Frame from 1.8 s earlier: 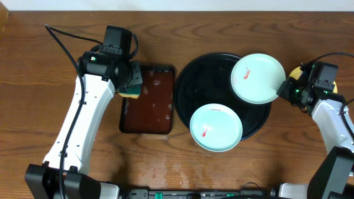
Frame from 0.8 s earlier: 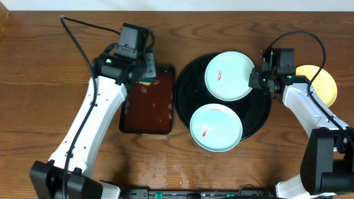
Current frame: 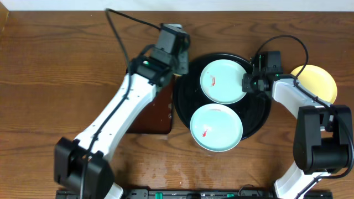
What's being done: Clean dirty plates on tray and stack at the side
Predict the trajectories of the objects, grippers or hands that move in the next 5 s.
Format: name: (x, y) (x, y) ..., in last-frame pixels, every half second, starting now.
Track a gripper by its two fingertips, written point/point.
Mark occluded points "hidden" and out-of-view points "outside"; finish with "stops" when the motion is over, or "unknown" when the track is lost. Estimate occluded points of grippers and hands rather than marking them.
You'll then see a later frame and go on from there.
mint green plate: (224, 81) (225, 81) (223, 81) (223, 81) (223, 81) (223, 81) (223, 81) (223, 81) (223, 81) (223, 79) (222, 70)
green and yellow sponge: (179, 63) (197, 59) (212, 64) (212, 69) (212, 73) (213, 75) (223, 79) (211, 68) (165, 72) (135, 77) (127, 78)
robot's left gripper: (178, 56)/(179, 56) (197, 55)/(198, 55) (211, 60)/(212, 60) (211, 65)/(212, 65) (211, 70)/(212, 70) (213, 73)/(214, 73) (223, 80)/(224, 80) (212, 58)/(213, 58) (154, 76)/(155, 76) (129, 76)/(130, 76) (120, 72)/(121, 71)
robot's right gripper: (244, 84)/(251, 84) (246, 77)/(253, 77) (245, 82)/(246, 82) (245, 81)/(245, 81) (245, 81)/(245, 81) (245, 81)/(245, 81) (245, 81)/(245, 81) (245, 81)/(245, 81) (244, 82)/(245, 82) (245, 79)/(245, 79) (249, 65)/(249, 65)

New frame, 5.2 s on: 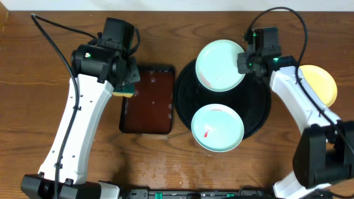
mint green plate: (221, 65) (209, 64) (185, 67) (158, 62) (146, 58) (146, 68) (160, 64) (196, 57) (268, 65) (315, 75) (317, 84)
green and yellow sponge: (125, 81) (127, 85) (118, 84) (102, 86) (92, 90) (92, 92) (92, 92) (96, 91) (114, 89) (125, 87) (125, 87)
robot's left gripper: (121, 76)/(122, 76) (122, 79)/(124, 79) (114, 79)/(115, 78) (98, 83)/(99, 82) (86, 88)/(87, 87) (86, 89)/(87, 88) (86, 89)/(87, 88) (89, 87)/(90, 86) (117, 83)/(118, 83) (123, 83)/(124, 83) (123, 83)/(124, 83)
robot's right gripper: (244, 59)/(244, 59) (231, 54)/(231, 54) (207, 54)/(207, 54) (179, 53)/(179, 53) (163, 51)/(163, 51) (155, 60)/(155, 60) (176, 57)/(176, 57) (228, 46)/(228, 46) (304, 70)/(304, 70) (347, 90)/(347, 90) (336, 96)/(344, 106)

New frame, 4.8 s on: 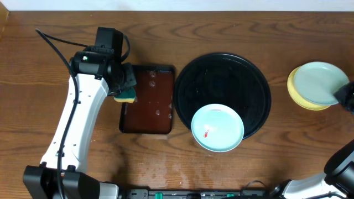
mint green plate: (321, 83) (313, 86) stops
mint green plate: (217, 128) (217, 128) (217, 128) (217, 128) (217, 128) (217, 128) (217, 128) (217, 128) (216, 127) (220, 113) (225, 96)
robot's right gripper: (344, 99)/(344, 99) (319, 98)/(329, 110) (271, 95)/(271, 95) (238, 126)/(242, 128) (243, 134)/(249, 138) (237, 115)/(245, 116) (236, 118)/(242, 116) (236, 120)/(241, 118) (238, 122)/(240, 121) (249, 96)/(249, 96) (253, 89)/(253, 89)

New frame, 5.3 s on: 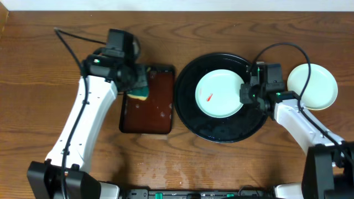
mint green plate: (220, 93) (216, 96) (216, 96) (216, 97) (216, 97) (217, 98) (217, 98) (217, 97) (218, 96) (220, 93) (225, 83)
green and yellow sponge: (139, 83) (180, 82) (202, 90) (204, 94) (207, 96) (223, 99) (194, 97) (162, 94) (140, 92) stops
robot's left gripper: (140, 79)/(142, 79) (182, 76)/(184, 76) (206, 87)/(207, 87) (204, 91)/(205, 91) (208, 94)/(209, 94) (227, 99)/(228, 100) (214, 81)/(215, 81) (145, 80)/(146, 80) (137, 87)/(138, 87) stops
robot's right gripper: (244, 89)/(244, 89) (240, 92)/(240, 92) (240, 92)/(240, 92) (239, 93)/(239, 93) (239, 94)/(239, 94) (241, 94)/(241, 94) (241, 94)/(241, 94) (240, 94)/(241, 94) (240, 96)/(241, 96) (243, 85)/(243, 85) (250, 77)/(250, 77)

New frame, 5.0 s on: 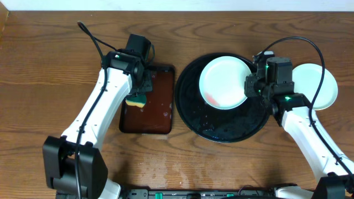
mint green plate: (226, 82) (209, 62) (191, 61) (174, 60) (157, 59) (195, 58) (233, 57) (271, 56) (301, 74) (313, 83) (313, 86)
green and yellow sponge: (138, 93) (131, 88) (122, 92) (112, 97) (103, 101) (104, 100) (105, 99) (106, 98) (120, 91) (126, 89) (127, 90)
robot's left gripper: (136, 88)/(137, 88) (126, 83)/(127, 82) (100, 95)/(101, 95) (96, 97)/(98, 96) (96, 97)/(98, 96) (96, 97)/(98, 96) (97, 95)/(99, 94) (100, 94)/(102, 93) (118, 84)/(120, 84) (122, 84)/(123, 84) (123, 85)/(124, 85)
robot's right gripper: (250, 76)/(250, 76) (232, 57)/(232, 57) (184, 67)/(184, 67) (166, 51)/(166, 51) (164, 55)/(164, 55) (177, 68)/(177, 68) (206, 55)/(206, 55) (301, 61)/(301, 61) (344, 89)/(344, 89) (335, 97)/(336, 98) (335, 93)/(340, 99)

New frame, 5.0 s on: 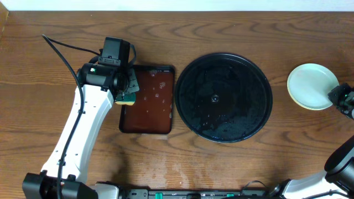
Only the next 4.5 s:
green and yellow sponge: (127, 90) (133, 91) (138, 92) (141, 97) stops
robot's left gripper: (123, 85)/(124, 85) (128, 81)/(130, 80) (136, 90)/(138, 89) (138, 94)/(142, 94) (131, 92)/(147, 90) (121, 74)/(143, 71) stops
robot's right gripper: (335, 93)/(340, 99) (301, 83)/(306, 89) (264, 80)/(271, 83) (259, 80)/(267, 83) (257, 79)/(271, 80) (257, 67)/(279, 68) (257, 67)/(279, 68) (257, 67)/(279, 67) (273, 55)/(304, 51) (280, 106)/(331, 86)

